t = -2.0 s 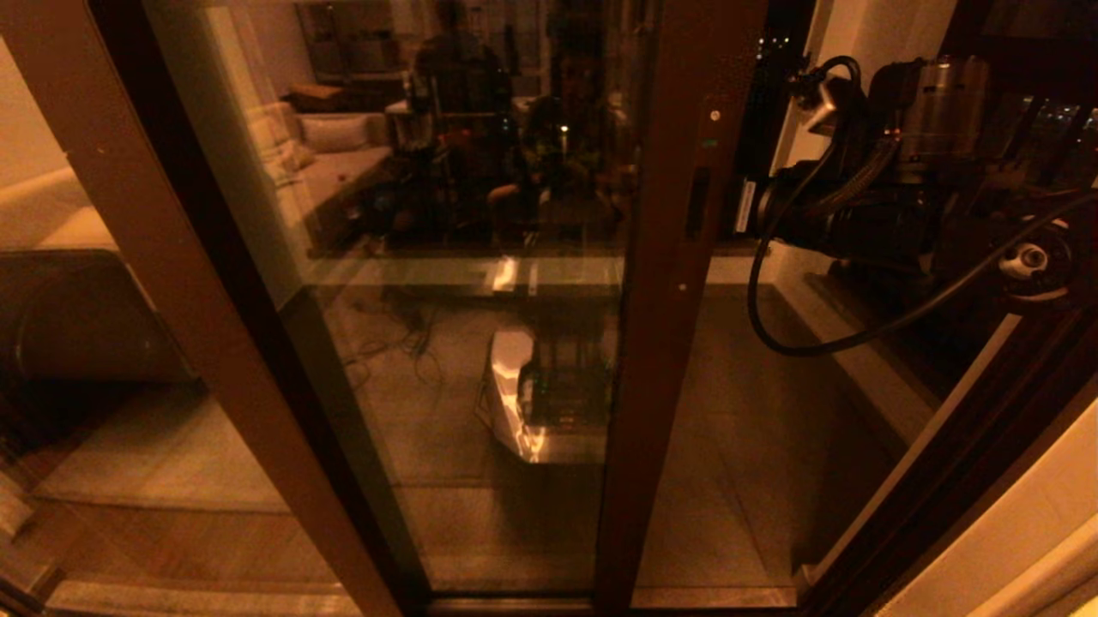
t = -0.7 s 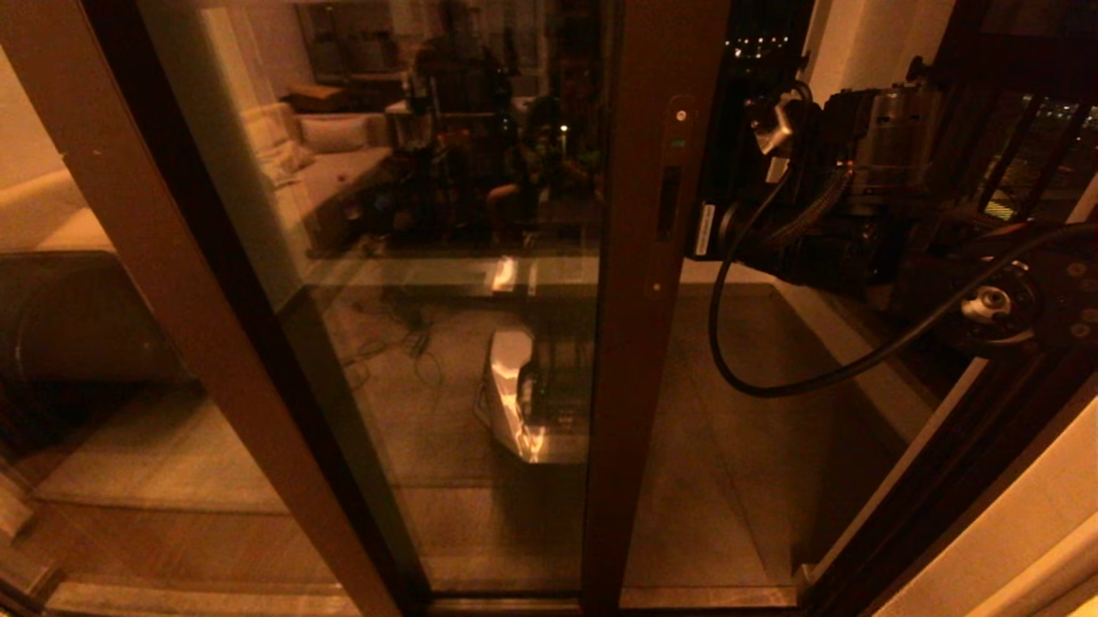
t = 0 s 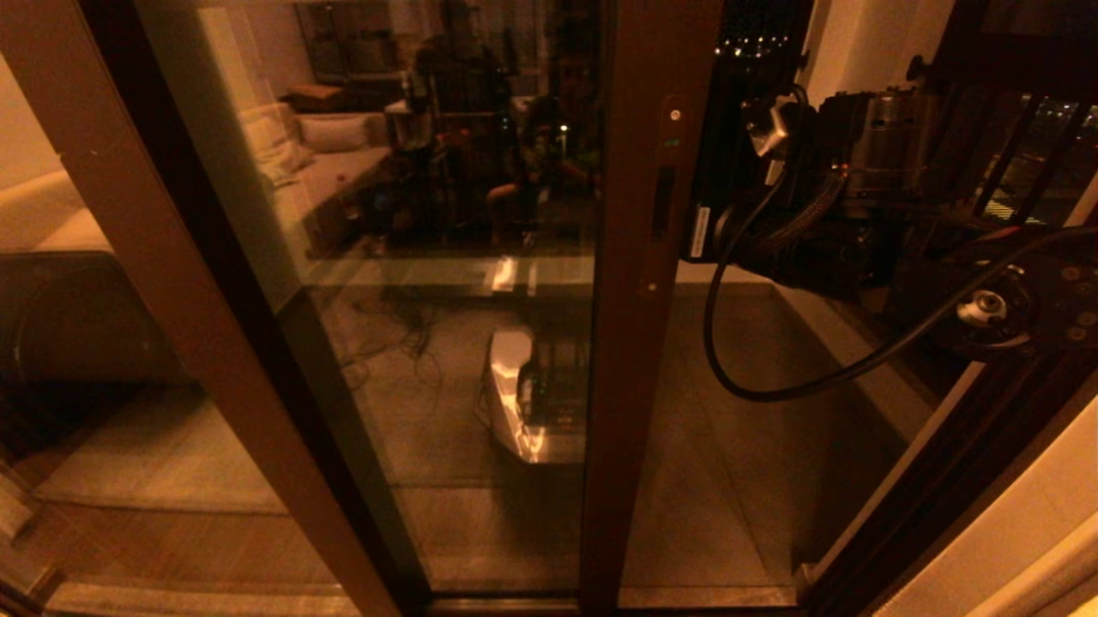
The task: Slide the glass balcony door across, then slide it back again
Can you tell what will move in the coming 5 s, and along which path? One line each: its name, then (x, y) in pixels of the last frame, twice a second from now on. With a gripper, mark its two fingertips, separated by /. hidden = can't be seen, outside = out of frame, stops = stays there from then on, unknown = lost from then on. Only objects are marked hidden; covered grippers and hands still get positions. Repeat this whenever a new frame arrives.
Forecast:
sliding glass door: (448, 278) (424, 280) (403, 281) stops
right gripper: (666, 223)/(664, 233) (640, 233)/(638, 243) (654, 235)/(652, 246) (703, 225)/(702, 235) outside outside outside outside outside outside outside

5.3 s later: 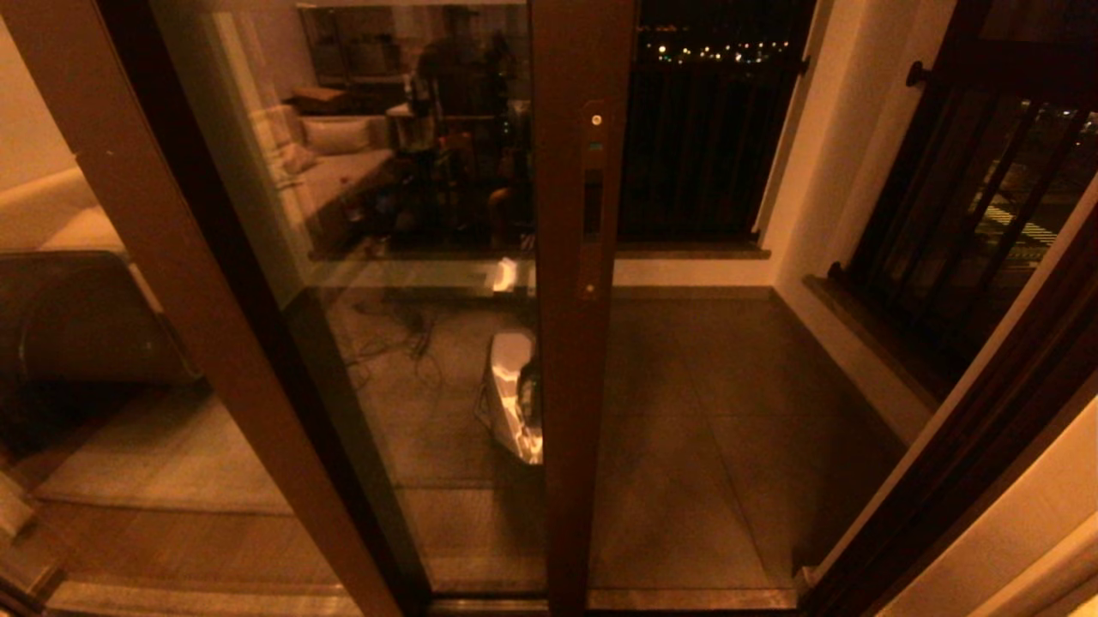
left gripper: outside outside outside (291, 262)/(295, 275) (486, 223)/(489, 234) (593, 209)/(594, 220) (662, 203)/(662, 213) (647, 218)/(647, 228) (633, 224)/(633, 234) (625, 222)/(625, 232) (606, 215)/(606, 225)

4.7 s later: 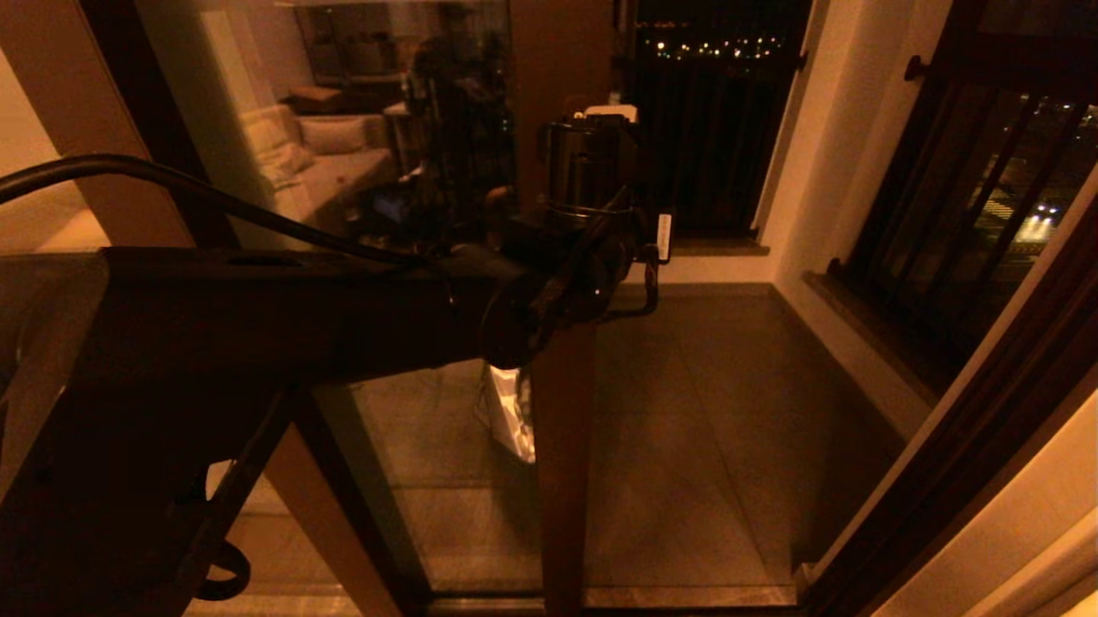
sliding glass door: (386, 283) (368, 284) (353, 286) (349, 286) (340, 288) (330, 290) (317, 291) (307, 293) (299, 294) (292, 295) (284, 297)
left gripper: (621, 219)/(621, 230) (592, 211)/(592, 222) (567, 211)/(567, 221) (560, 209)/(560, 219) (545, 203)/(545, 213) (529, 197)/(529, 207) (505, 193)/(505, 203) (488, 191)/(488, 201) (475, 194)/(475, 204) (462, 199)/(462, 209) (449, 200)/(449, 211)

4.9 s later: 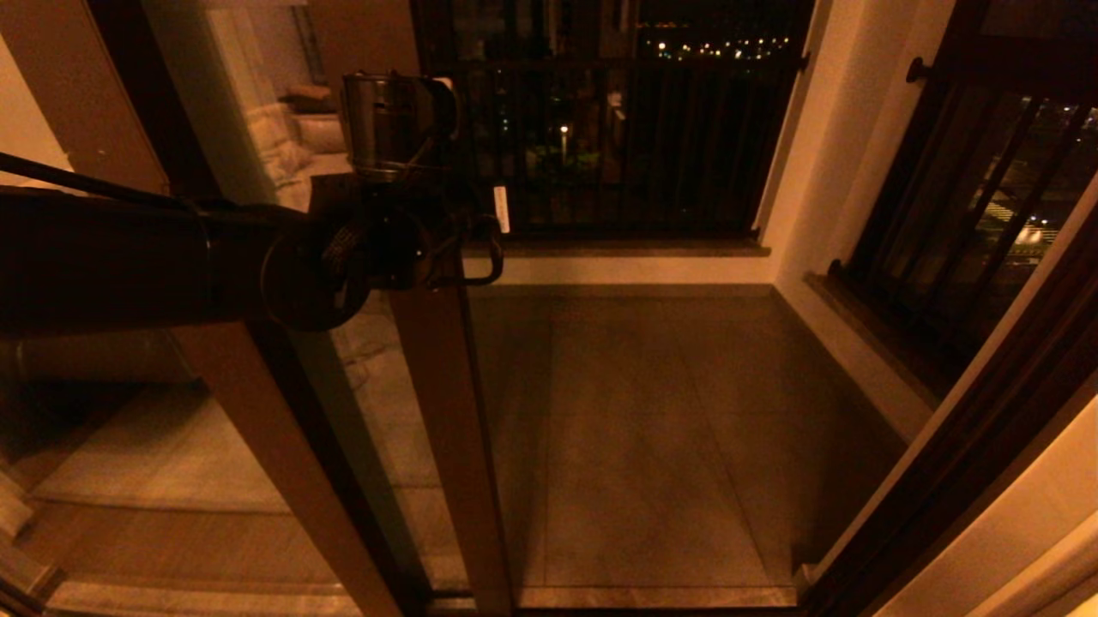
sliding glass door: (285, 297) (281, 297) (272, 298) (263, 300) (259, 300) (256, 301) (254, 302) (251, 302) (248, 302) (239, 304) (233, 305)
left gripper: (451, 199)/(451, 209) (443, 205)/(443, 215) (427, 201)/(427, 212) (412, 198)/(412, 209) (404, 204)/(404, 214) (401, 206)/(401, 216) (397, 208)/(397, 218) (391, 210)/(391, 220) (384, 212)/(384, 223) (367, 211)/(367, 222) (356, 212)/(356, 223)

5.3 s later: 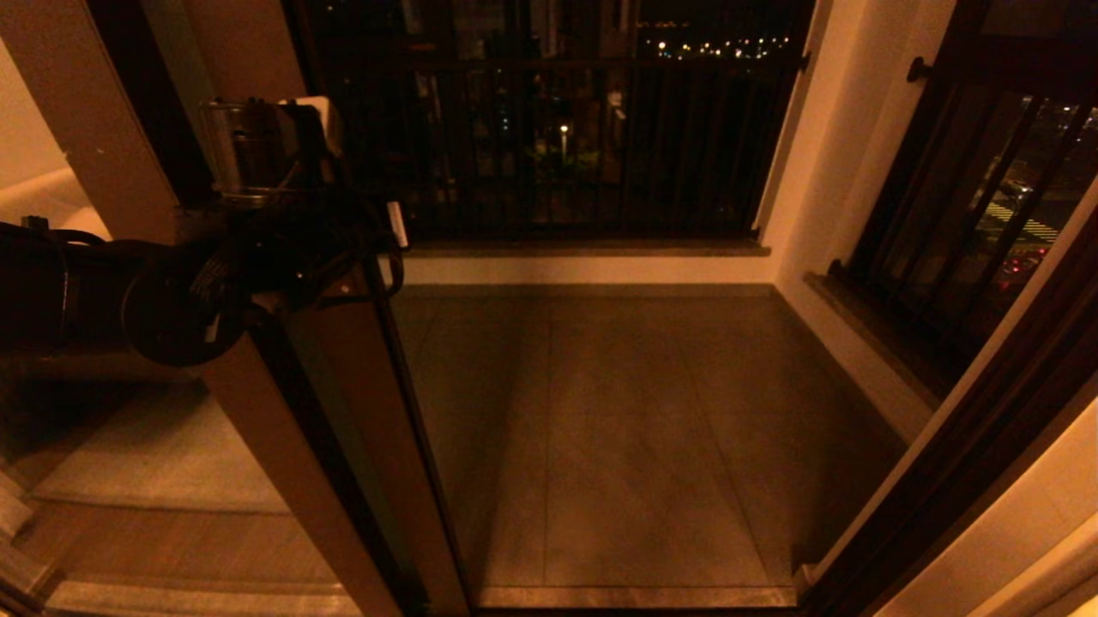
left gripper: (353, 212)/(353, 223) (351, 214)/(351, 224) (345, 214)/(345, 225) (338, 213)/(338, 223) (336, 216)/(336, 226) (335, 217)/(335, 228) (332, 218)/(332, 228) (326, 216)/(326, 227) (316, 210)/(317, 221) (306, 202)/(309, 214) (303, 196)/(306, 208)

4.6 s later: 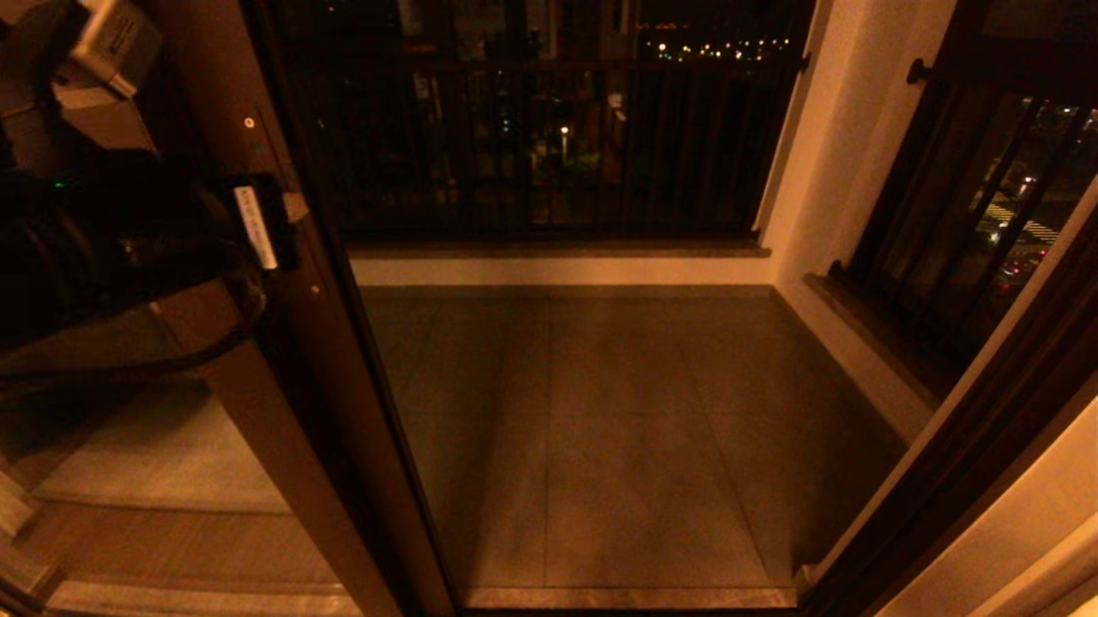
left gripper: (304, 201)/(307, 212) (303, 195)/(305, 207) (302, 190)/(304, 202) (303, 175)/(305, 186) (325, 184)/(327, 196) (352, 184)/(354, 196) (361, 198)/(363, 210) (372, 201)/(373, 211) (381, 198)/(383, 209) (386, 199)/(388, 211) (391, 202)/(392, 212)

